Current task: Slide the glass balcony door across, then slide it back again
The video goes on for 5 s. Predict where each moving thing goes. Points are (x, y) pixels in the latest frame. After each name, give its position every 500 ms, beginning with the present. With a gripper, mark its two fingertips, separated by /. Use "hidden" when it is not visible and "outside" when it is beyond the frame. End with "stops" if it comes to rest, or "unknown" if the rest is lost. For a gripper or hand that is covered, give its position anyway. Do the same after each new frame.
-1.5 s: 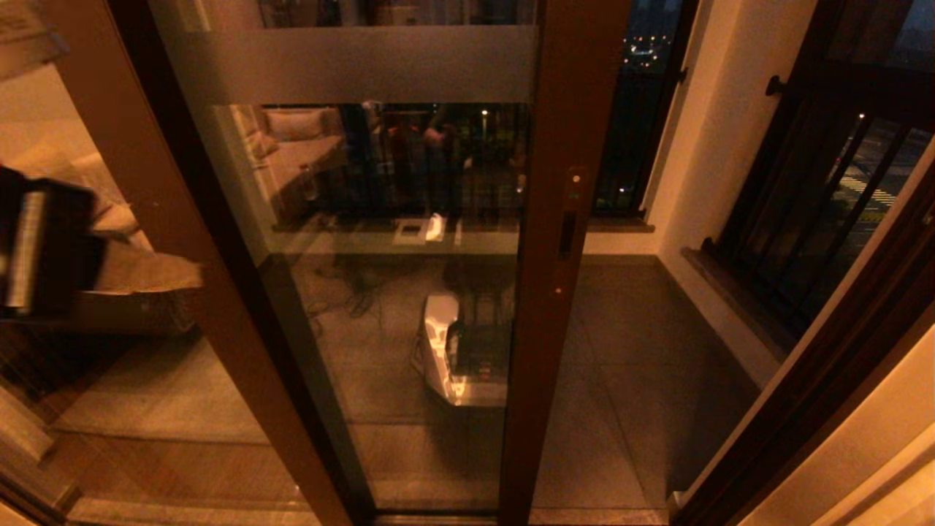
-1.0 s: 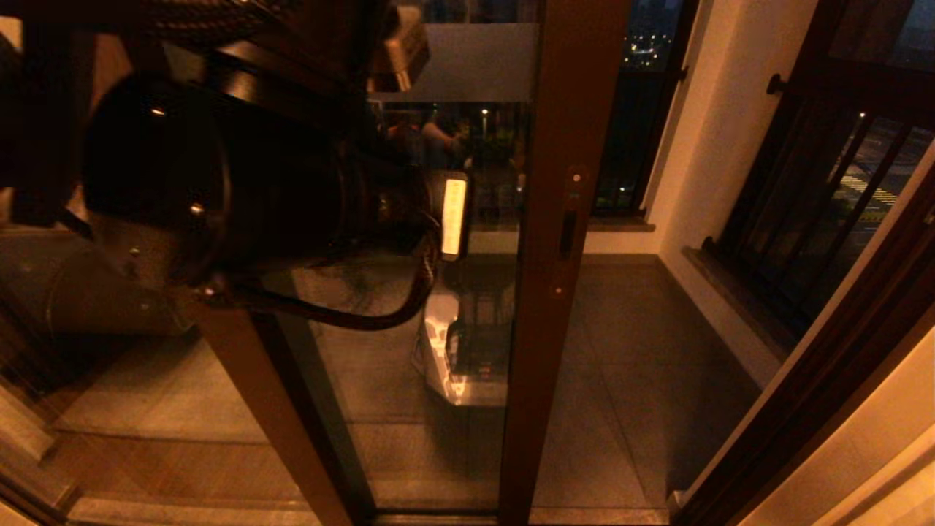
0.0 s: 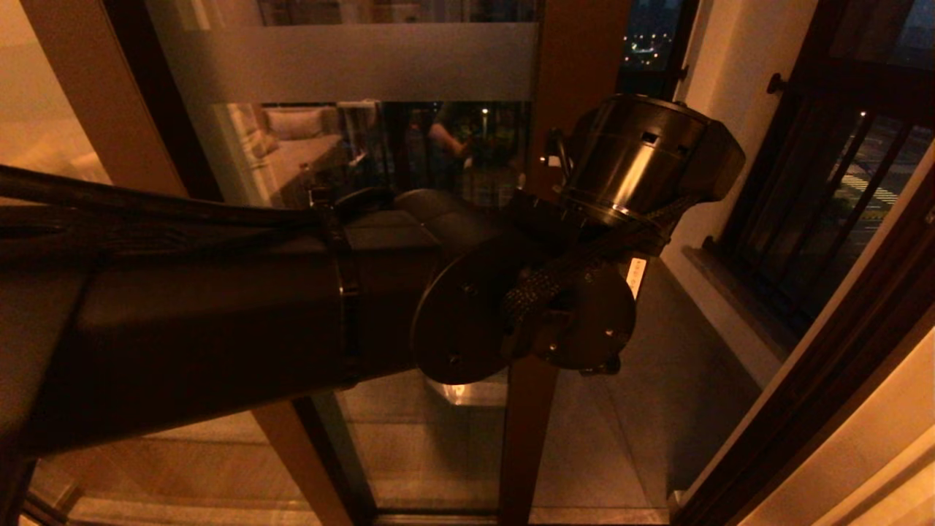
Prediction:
brown-framed sliding glass door: (409, 241) (409, 241) (409, 241) (409, 241) (409, 241) (407, 241) (401, 241) (393, 241) (370, 241) (350, 241) (340, 241)
black gripper with taped fingers: (624, 264)/(624, 273) (631, 271)/(631, 280) (637, 278)/(637, 287) (631, 279)/(631, 287) (603, 267)/(603, 276) (584, 265)/(584, 274) (573, 261)/(573, 270) (562, 253)/(562, 262) (524, 239)/(524, 248) (488, 236)/(488, 244) (469, 233)/(469, 242)

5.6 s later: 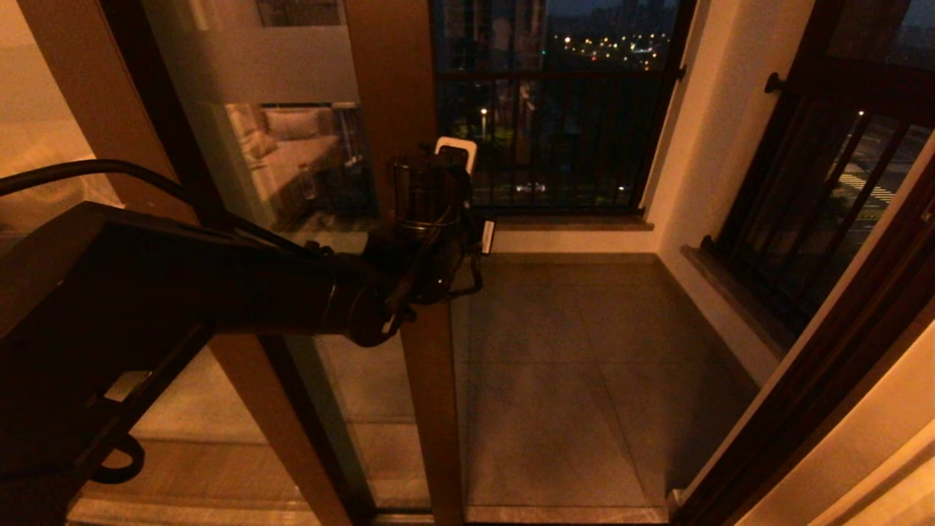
brown-framed sliding glass door: (327, 241) (314, 241) (309, 241) (305, 241) (298, 241) (292, 241) (288, 241) (281, 241) (275, 241) stops
black gripper with taped fingers: (446, 229)/(446, 238) (420, 227)/(420, 235) (410, 231)/(410, 240) (402, 234)/(402, 242) (391, 233)/(391, 242) (380, 233)/(380, 241) (373, 234)/(373, 243) (360, 234)/(360, 243) (348, 234)/(348, 243) (341, 234)/(341, 243) (336, 234)/(336, 243)

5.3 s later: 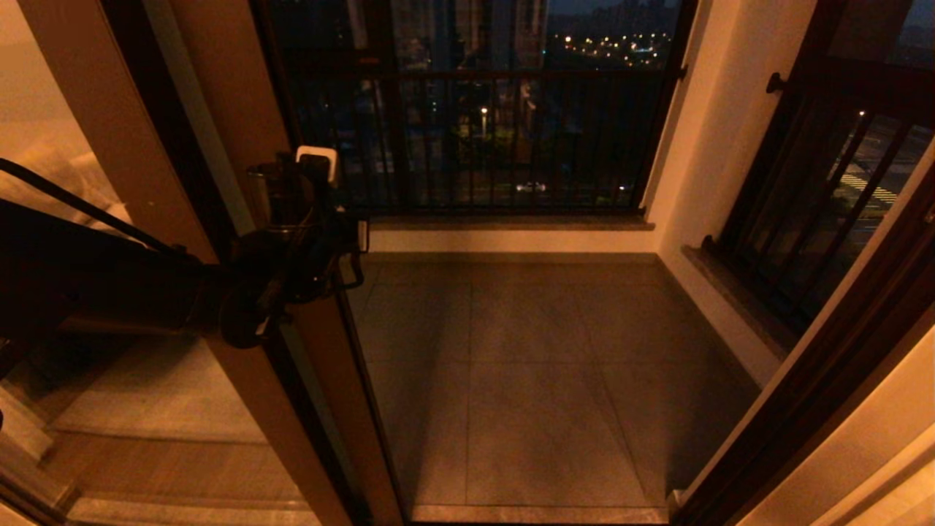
black gripper with taped fingers: (333, 234)/(333, 243) (329, 234)/(329, 243) (324, 235)/(324, 244) (322, 235)/(322, 244) (316, 236)/(316, 245) (321, 233)/(321, 242) (314, 246)/(314, 255) (279, 283)/(279, 293) (235, 274)/(235, 284) (255, 268)/(255, 277) (302, 251)/(302, 260)

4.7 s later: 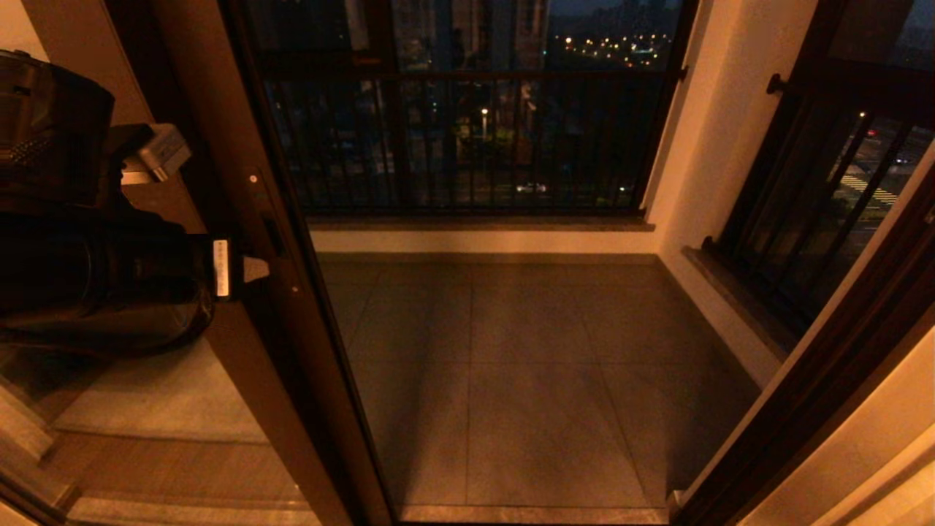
black gripper with taped fingers: (267, 264)/(267, 273) (320, 245)/(320, 254) (338, 241)/(338, 250) (339, 240)/(339, 249) (341, 240)/(341, 248) (345, 235)/(345, 244) (351, 234)/(351, 243) (356, 232)/(356, 240) (361, 228)/(361, 237) (373, 237)/(373, 246) (385, 247)/(385, 255)

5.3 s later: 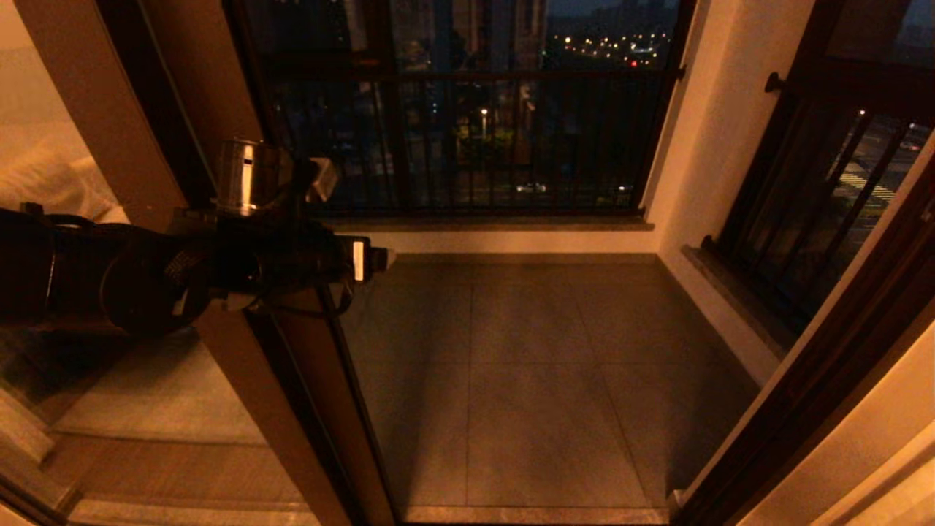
black gripper with taped fingers: (393, 253)/(393, 262) (380, 249)/(380, 258) (367, 245)/(367, 254) (365, 244)/(365, 252) (369, 243)/(369, 252) stops

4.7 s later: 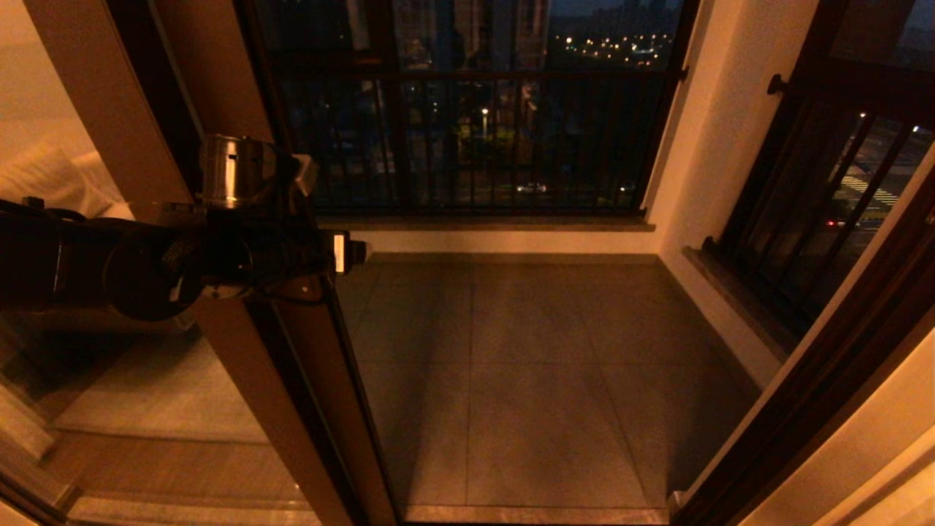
brown-framed sliding glass door: (260, 241) (262, 241) (267, 241) (271, 241) (274, 241) (279, 241) stops
black gripper with taped fingers: (371, 248)/(371, 257) (373, 246)/(373, 254) (380, 247)/(380, 256) (387, 248)/(387, 256) (395, 248)/(395, 257) (405, 251)/(405, 260) (416, 254)/(416, 263) (411, 258)/(411, 267) (371, 248)/(371, 257) (373, 235)/(373, 243) (381, 243)/(381, 250)

